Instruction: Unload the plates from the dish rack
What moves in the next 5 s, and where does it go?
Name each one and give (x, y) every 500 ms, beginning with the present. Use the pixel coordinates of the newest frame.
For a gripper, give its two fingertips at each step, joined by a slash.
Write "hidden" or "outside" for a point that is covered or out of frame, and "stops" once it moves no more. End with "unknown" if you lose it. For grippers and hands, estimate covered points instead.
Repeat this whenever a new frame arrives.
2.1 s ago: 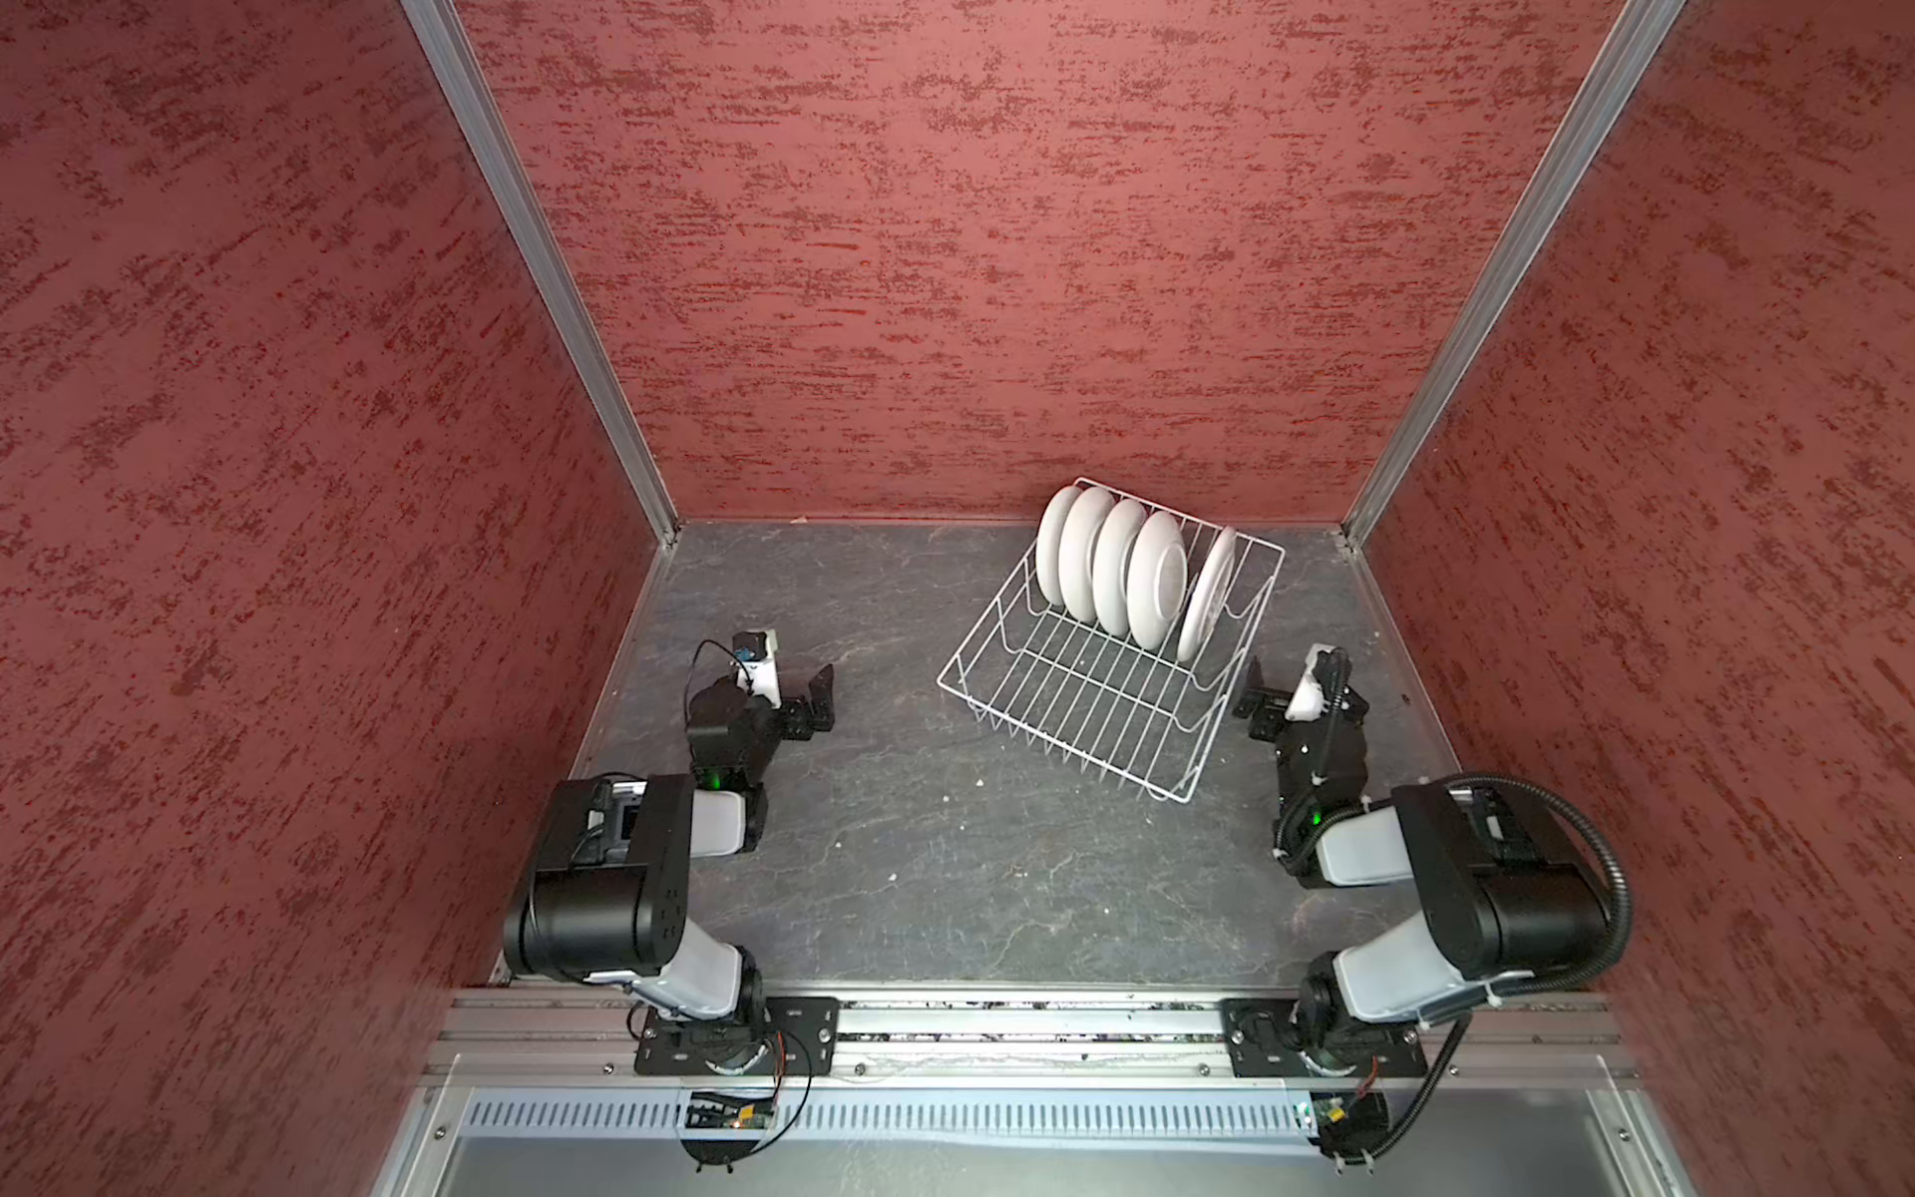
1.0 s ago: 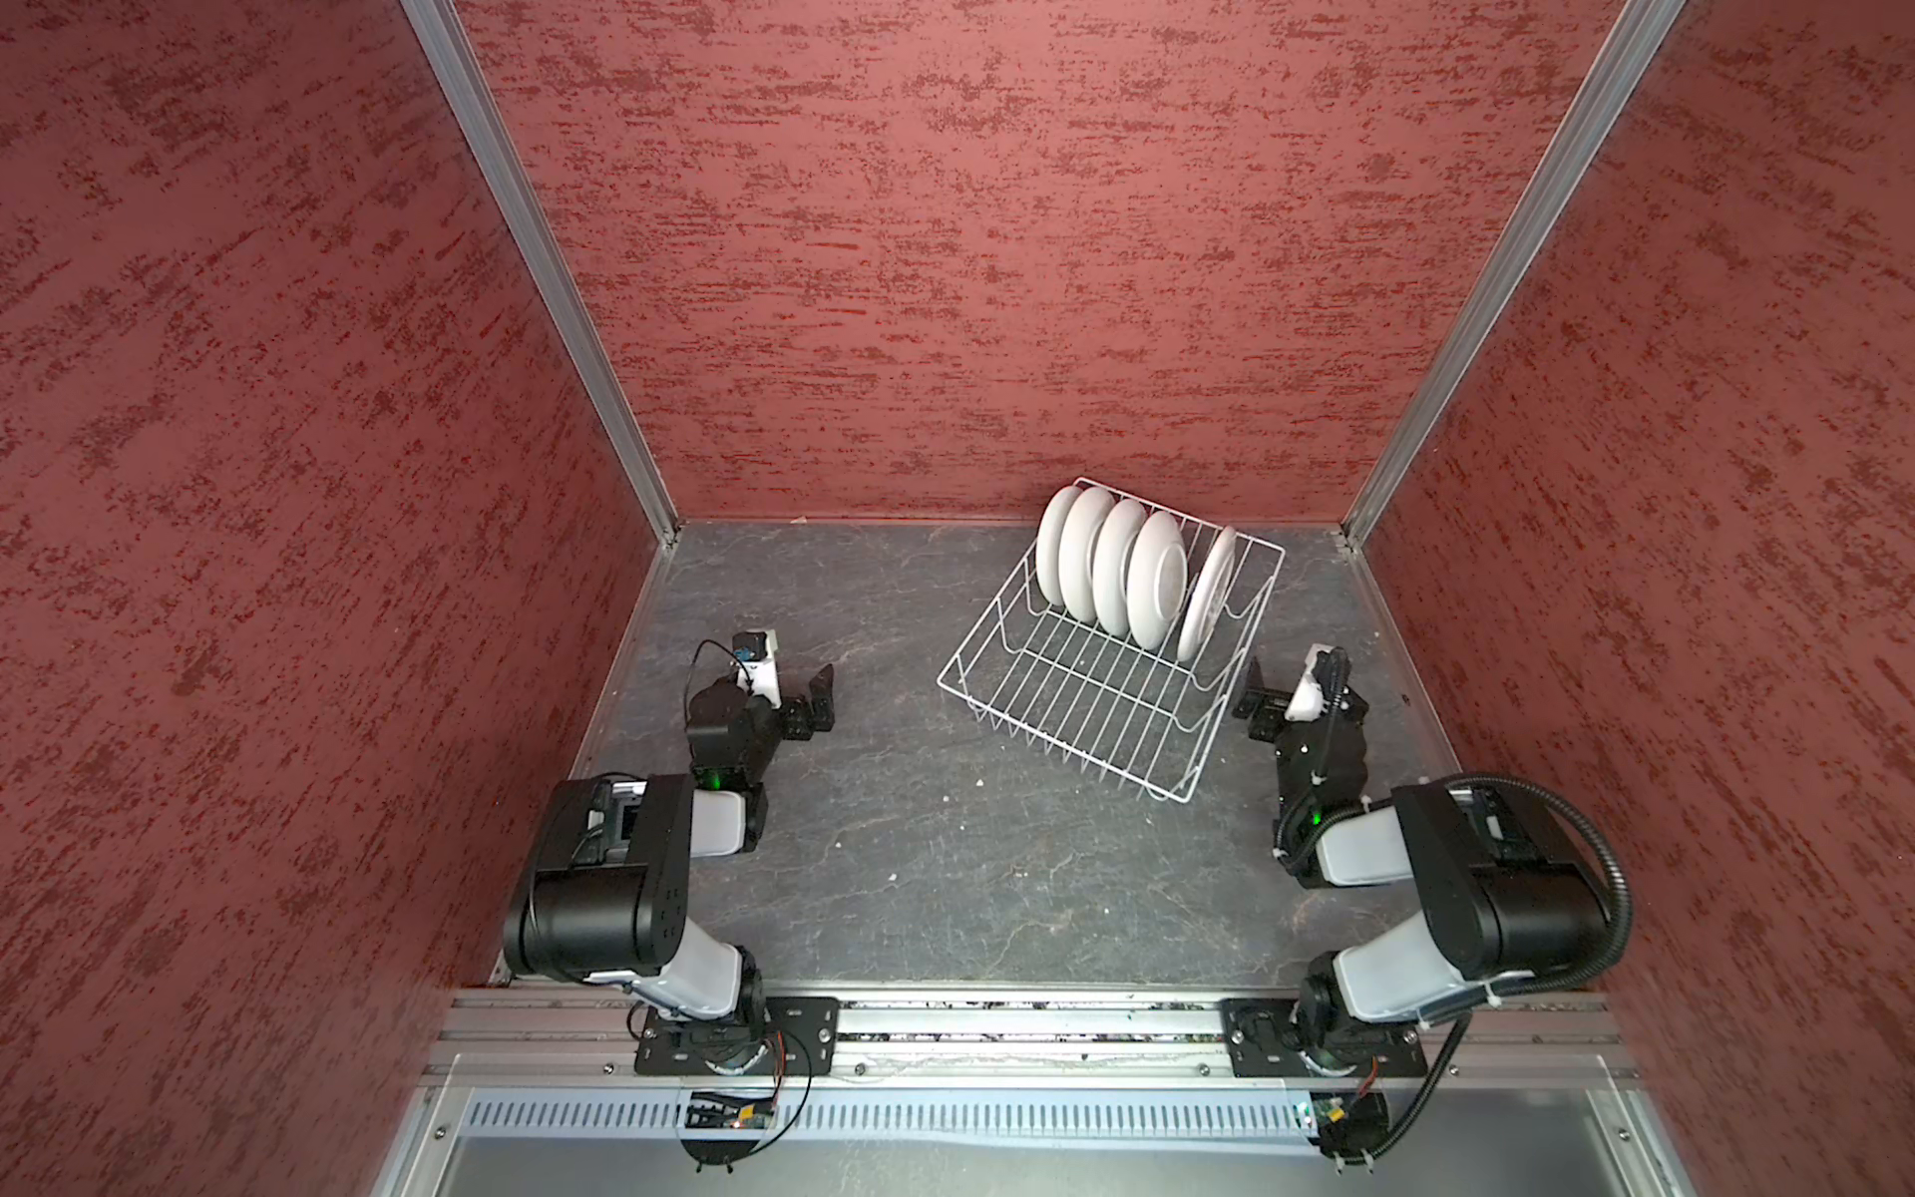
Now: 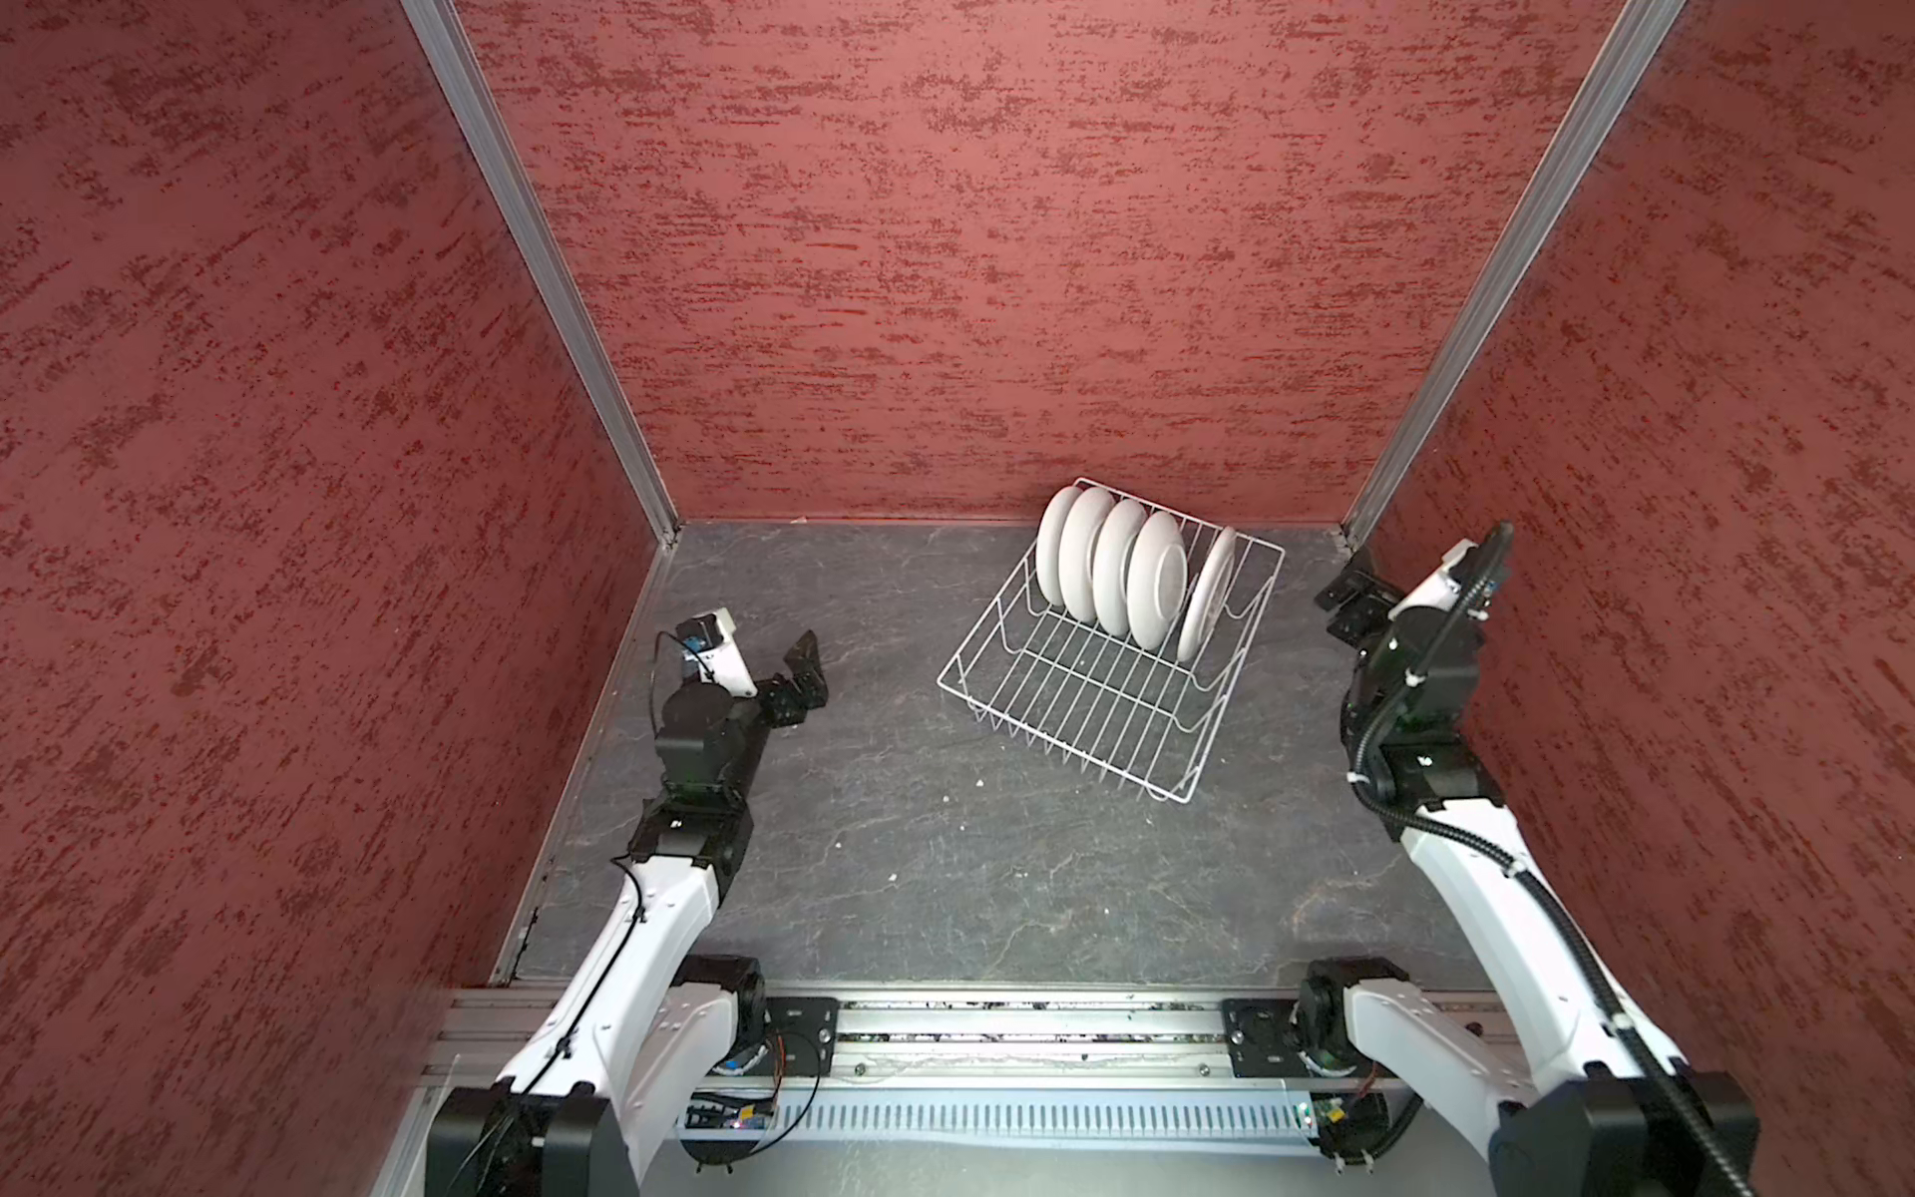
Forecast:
robot's left gripper: (737, 650)/(809, 634) (873, 690)/(939, 692) (892, 688)/(956, 690) (898, 701)/(959, 702) (901, 707)/(962, 706) (898, 711)/(958, 710) (888, 717)/(950, 716) (878, 721)/(943, 720) stops
robot's right gripper: (1354, 554)/(1433, 597) (1219, 542)/(1301, 567) (1178, 558)/(1248, 575) (1167, 581)/(1223, 591) (1181, 578)/(1224, 588) (1196, 579)/(1222, 586) (1205, 578)/(1223, 583) (1215, 580)/(1223, 583) stops

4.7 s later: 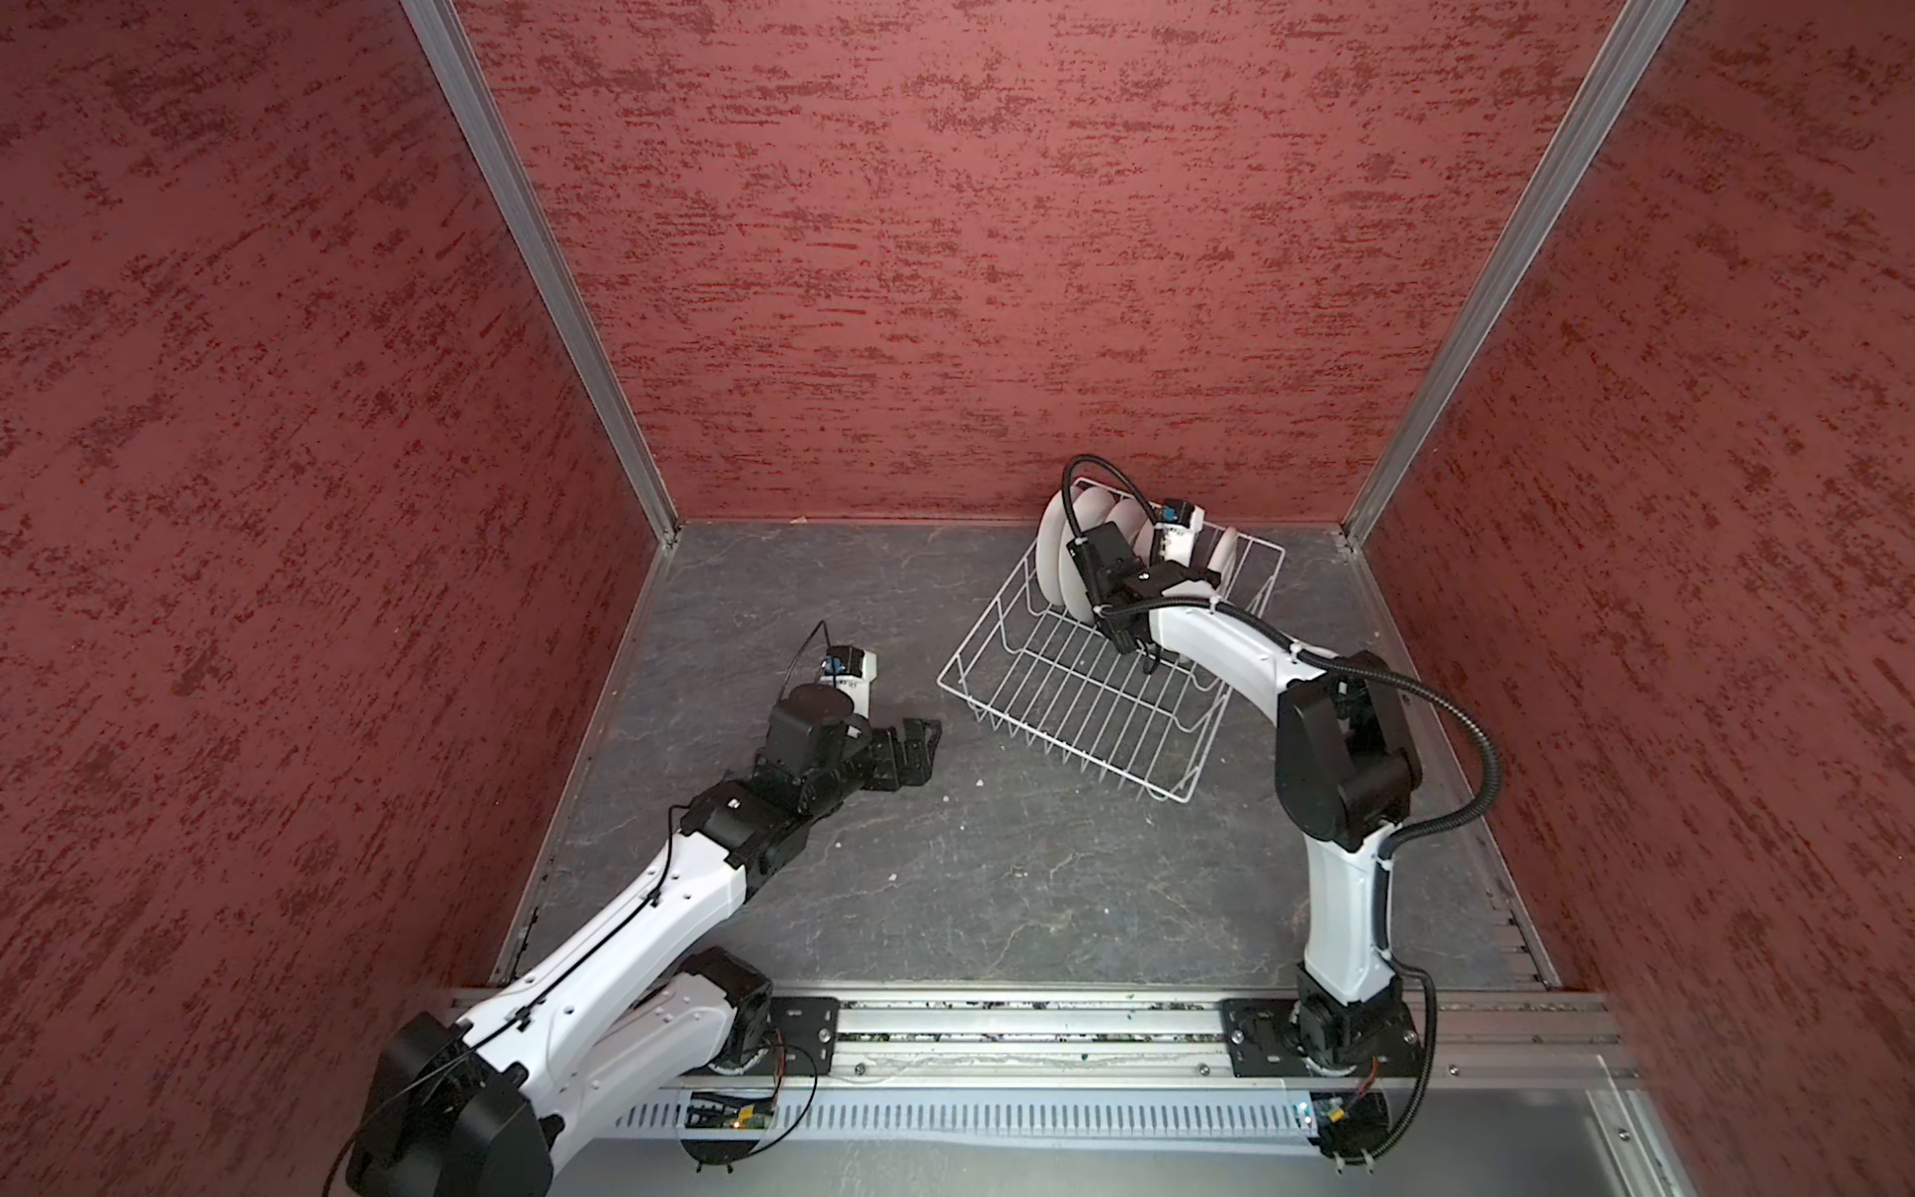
white plate with dark radial stripes: (1209, 593) (1215, 578) (1211, 563) (1210, 546) (1220, 524) (1173, 524) (1058, 572) (1001, 607) (981, 606) stops
robot's left gripper: (870, 726)/(938, 727) (870, 726)/(938, 727) (872, 725)/(939, 727) (876, 709)/(943, 711) (882, 698)/(949, 700) (904, 683)/(963, 679) (900, 664)/(939, 648) (889, 658)/(923, 636) (894, 659)/(918, 637) (902, 651)/(913, 639) (907, 640)/(913, 633)
robot's right gripper: (1208, 576)/(1214, 577) (1212, 562)/(1218, 563) (1216, 549)/(1222, 550) (1213, 526)/(1218, 526) (1218, 505)/(1223, 506) (1207, 485)/(1214, 485) (1117, 543)/(1123, 543) (1071, 565)/(1076, 566) (1051, 577)/(1054, 578) stops

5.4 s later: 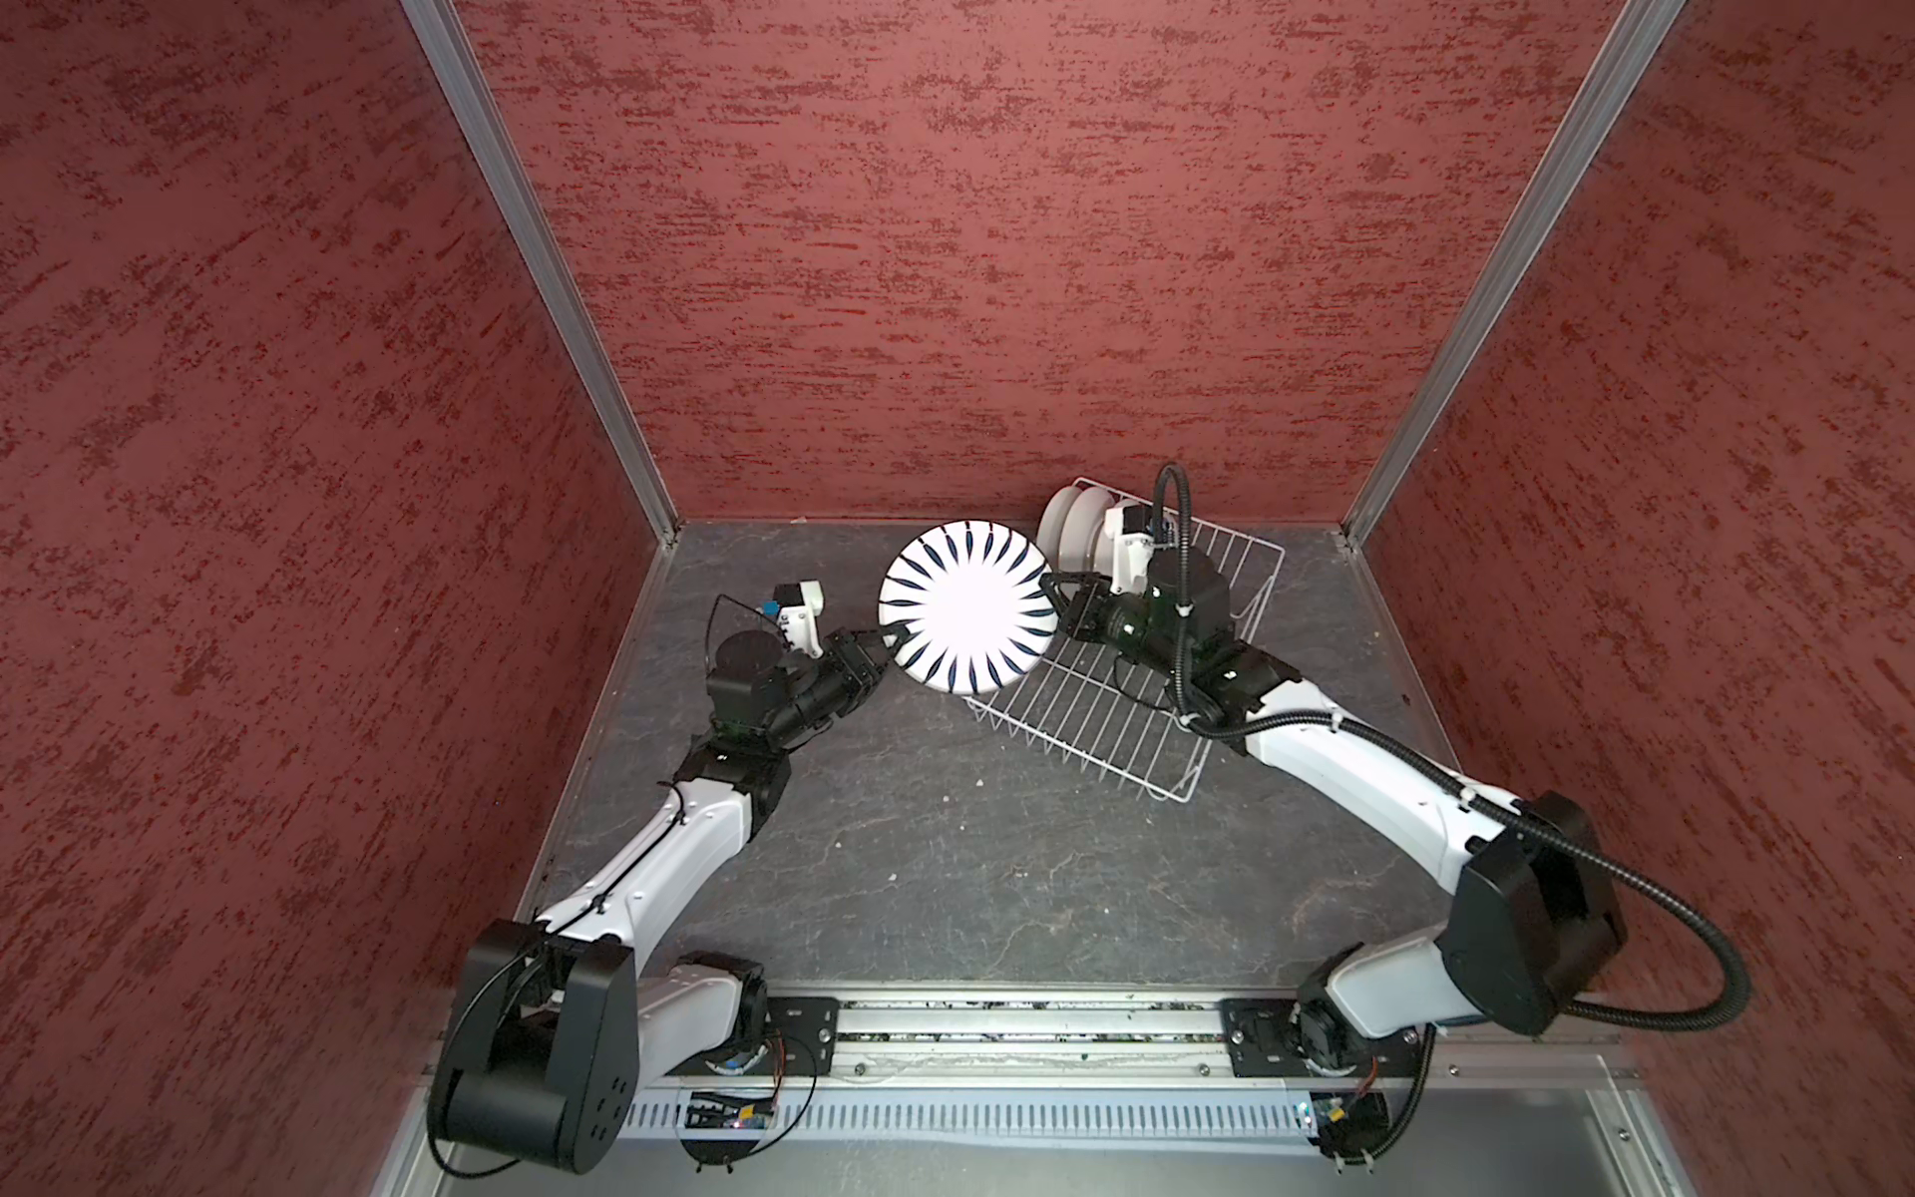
white plate with dark radial stripes: (969, 607) (952, 619) (904, 616) (856, 619) (848, 634) (841, 640) (835, 638) stops
robot's left gripper: (903, 634)/(906, 631) (886, 644)/(888, 640) (841, 649)/(844, 645) (798, 657)/(800, 652) (795, 673)/(796, 668) (796, 677)/(798, 672) (785, 668)/(788, 663) (782, 669)/(783, 663) (781, 658)/(786, 645) (778, 671)/(786, 643) (764, 670)/(780, 628)
robot's right gripper: (1041, 580)/(1045, 580) (1031, 555)/(1067, 564) (1108, 532)/(1157, 545) (1124, 586)/(1176, 603) (1136, 596)/(1190, 613) stops

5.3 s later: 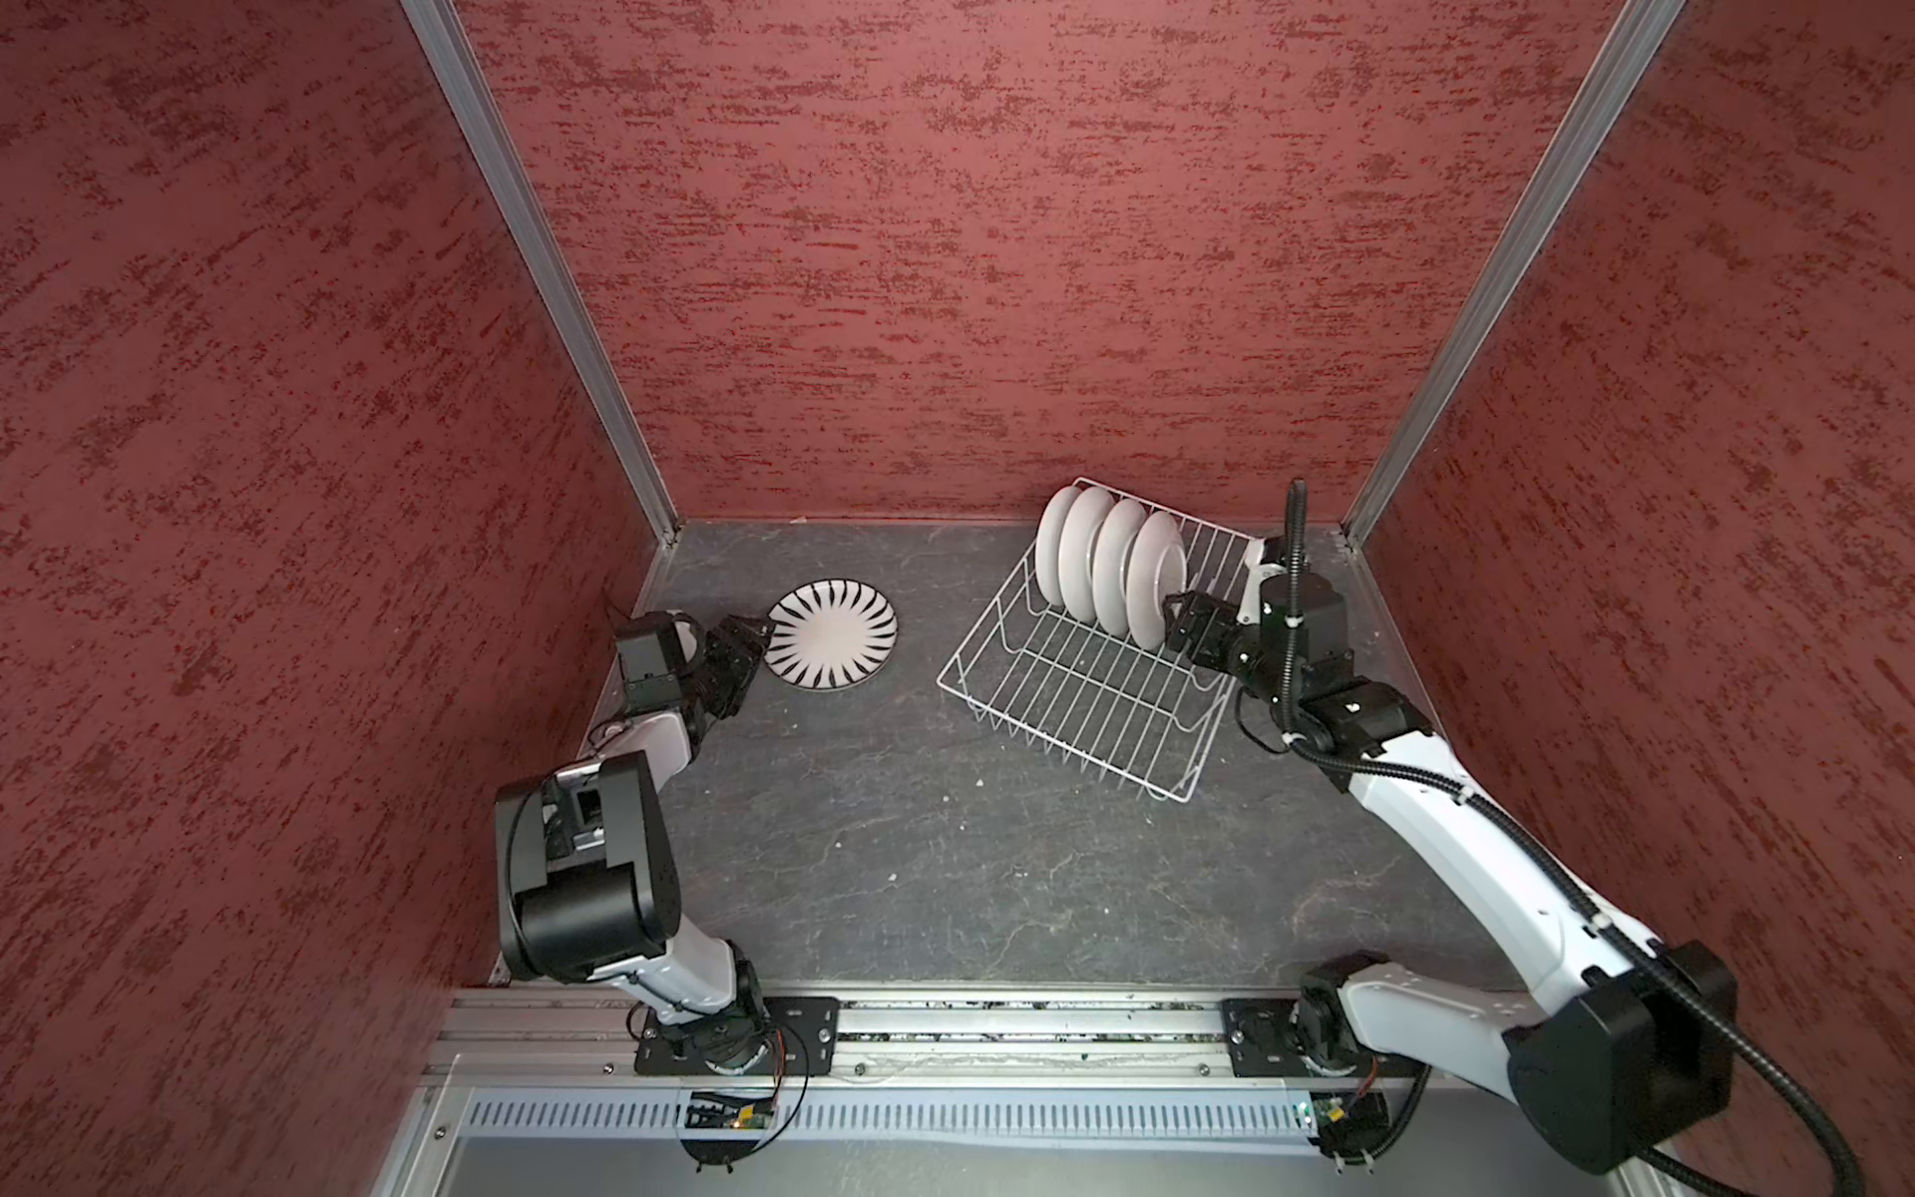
robot's left gripper: (751, 666)/(771, 623) (778, 662)/(807, 626) (819, 686)/(852, 657) (839, 687)/(868, 661) (843, 688)/(872, 662) (849, 682)/(878, 658) stops
robot's right gripper: (1162, 603)/(1221, 620) (1136, 607)/(1205, 621) (1106, 582)/(1178, 598) (1102, 580)/(1158, 585) (1118, 576)/(1162, 576) (1129, 568)/(1166, 568) (1134, 569)/(1162, 568) (1142, 571)/(1163, 570) (1145, 569)/(1160, 567) (1154, 565)/(1160, 565) (1160, 562)/(1164, 562)

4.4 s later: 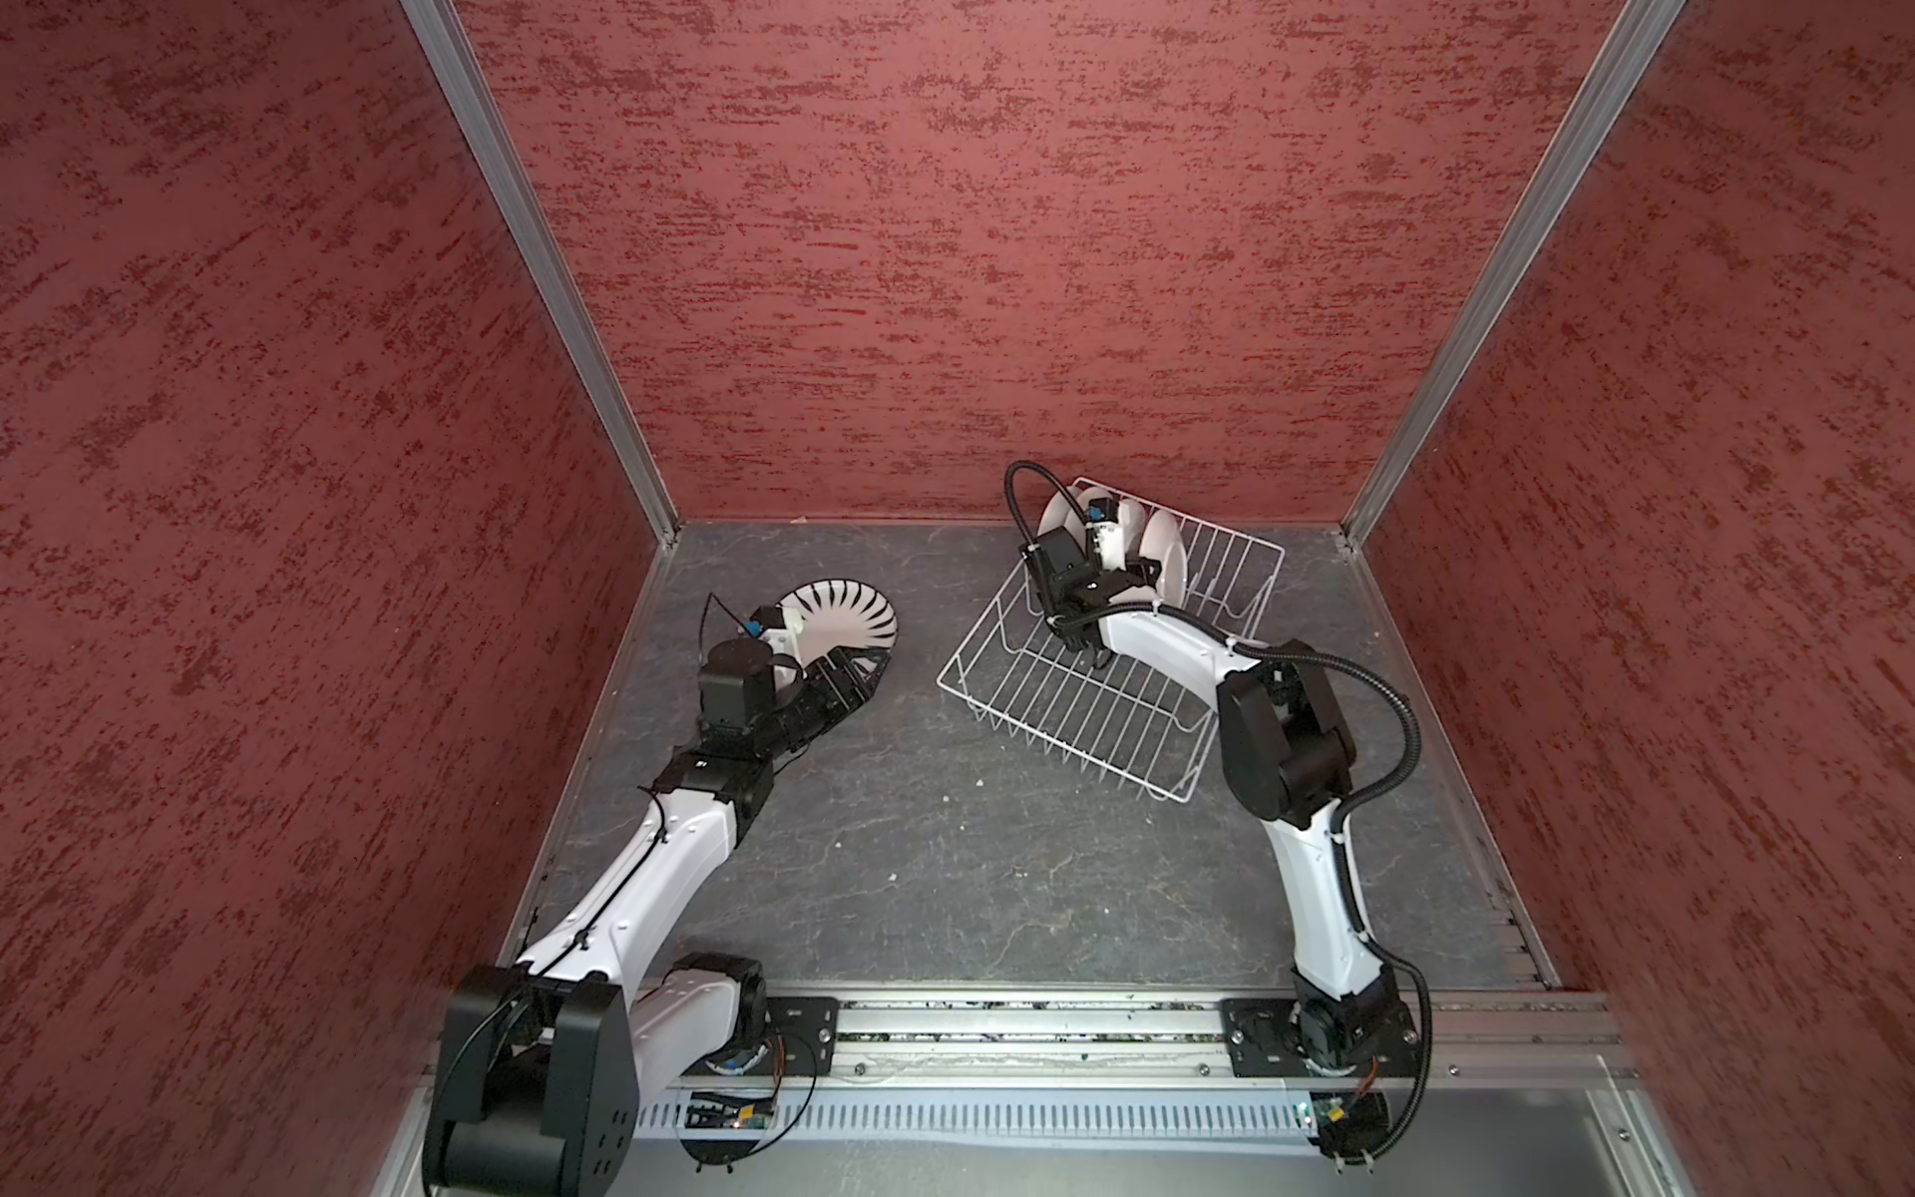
white plate with green and red rim: (1161, 575) (1167, 572) (1167, 569) (1161, 562) (1159, 546) (1167, 518) (1127, 454) (1070, 497) (1017, 560) (989, 585) (975, 599)
robot's left gripper: (857, 677)/(886, 654) (857, 677)/(886, 655) (856, 678)/(885, 657) (854, 679)/(883, 658) (853, 677)/(881, 657) (851, 677)/(880, 657) (852, 670)/(880, 649) (873, 651)/(897, 630) (889, 635)/(907, 614) (894, 633)/(911, 611) (905, 632)/(917, 614)
robot's right gripper: (1152, 567)/(1159, 566) (1160, 562)/(1164, 562) (1163, 557)/(1165, 556) (1153, 556)/(1155, 556) (1150, 540)/(1151, 540) (1160, 513)/(1162, 512) (1139, 443)/(1142, 442) (1110, 494)/(1113, 494) (1072, 547)/(1074, 547) (1050, 569)/(1052, 570) (1041, 585)/(1042, 586)

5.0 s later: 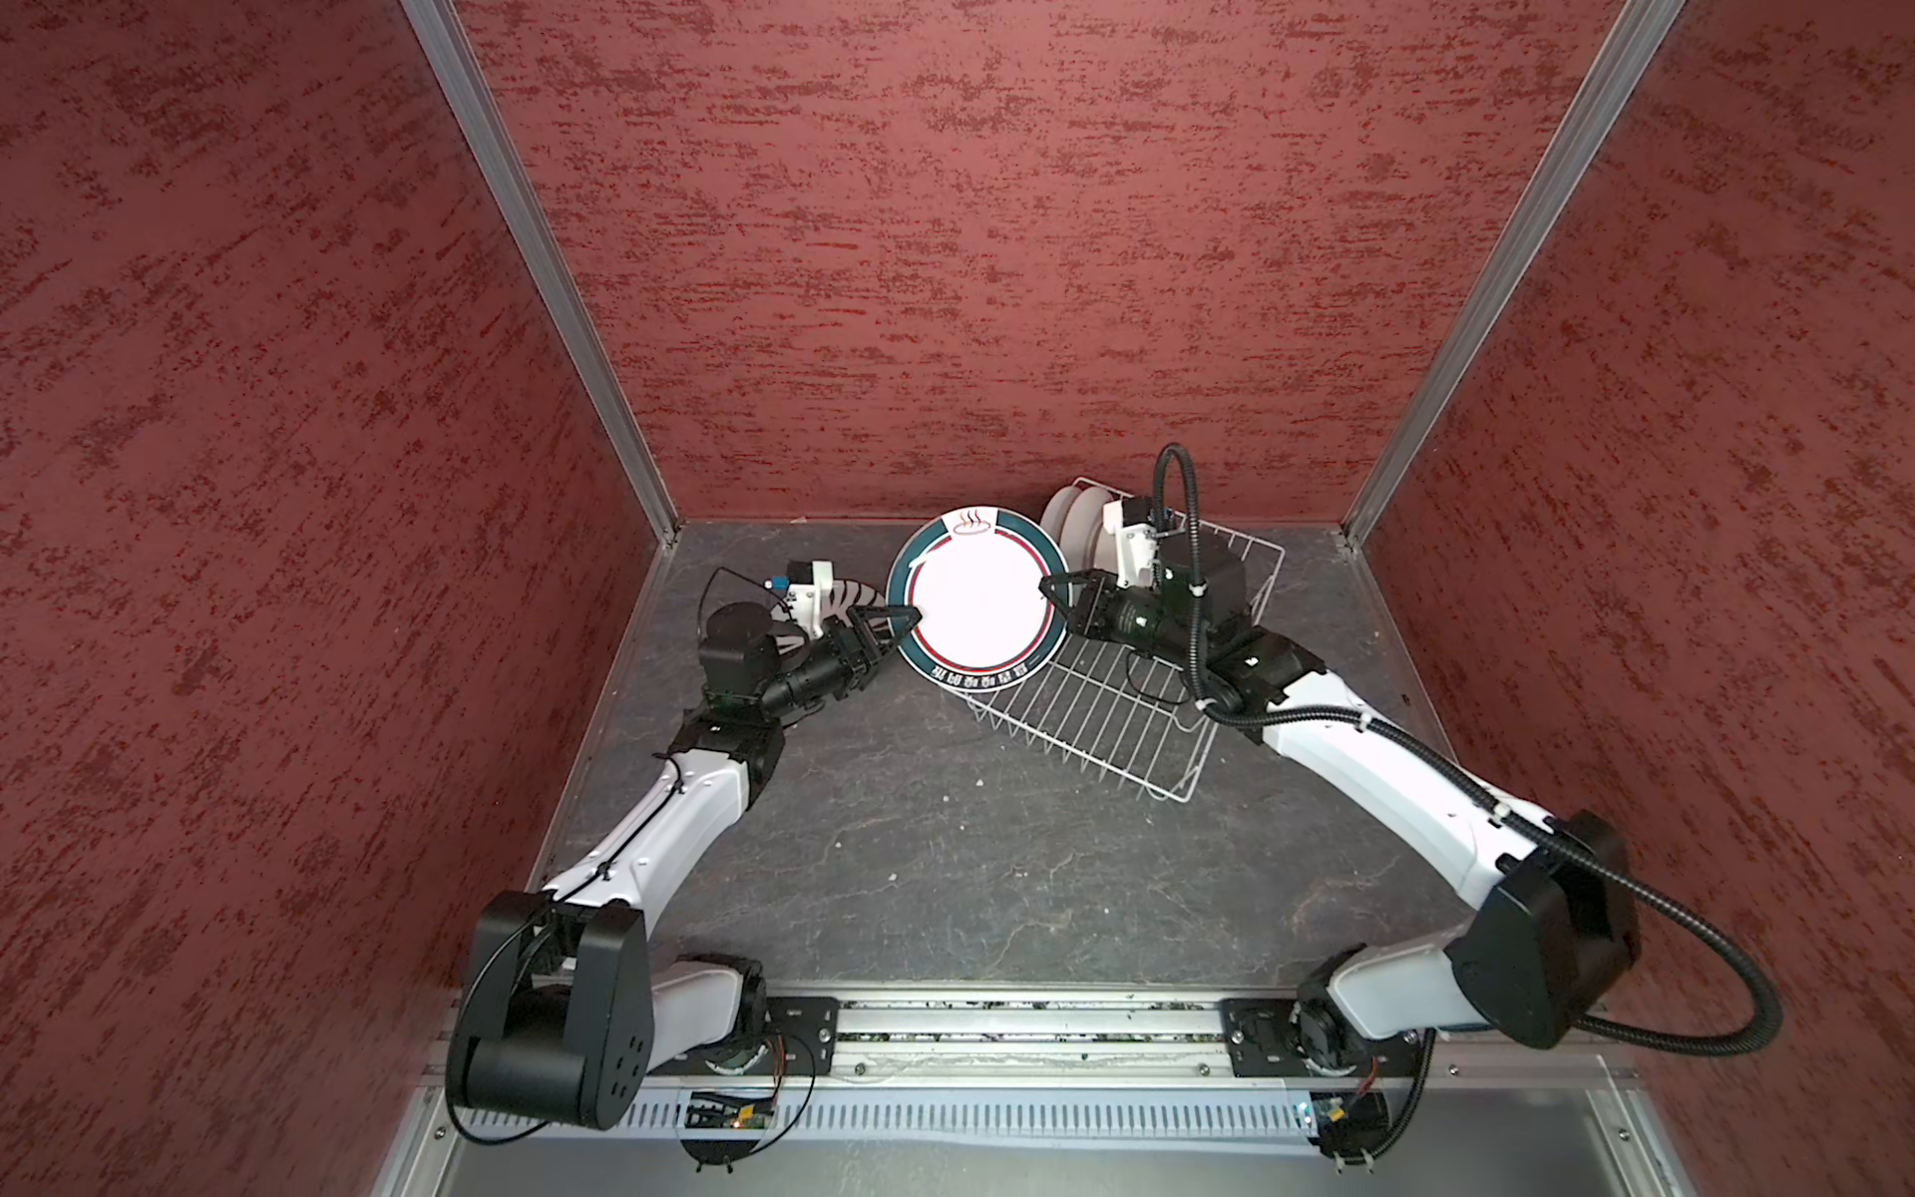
white plate with green and red rim: (976, 598) (969, 607) (963, 610) (919, 622) (865, 670) (848, 715) (833, 755) (824, 762) stops
robot's left gripper: (905, 632)/(917, 614) (910, 623)/(913, 619) (906, 625)/(908, 623) (862, 642)/(863, 640) (812, 698)/(813, 696) (796, 748)/(797, 745) (789, 789)/(791, 786) (784, 799)/(785, 796) (775, 802)/(780, 788) (764, 811)/(780, 767) (735, 823)/(762, 765)
robot's right gripper: (1041, 584)/(1043, 584) (1033, 593)/(1035, 594) (1017, 581)/(1042, 589) (1031, 578)/(1067, 590) (1034, 577)/(1070, 588) (1035, 582)/(1071, 592) (1036, 583)/(1073, 593) (1038, 586)/(1078, 596) (1044, 588)/(1086, 599) (1052, 585)/(1095, 596) (1059, 586)/(1104, 599)

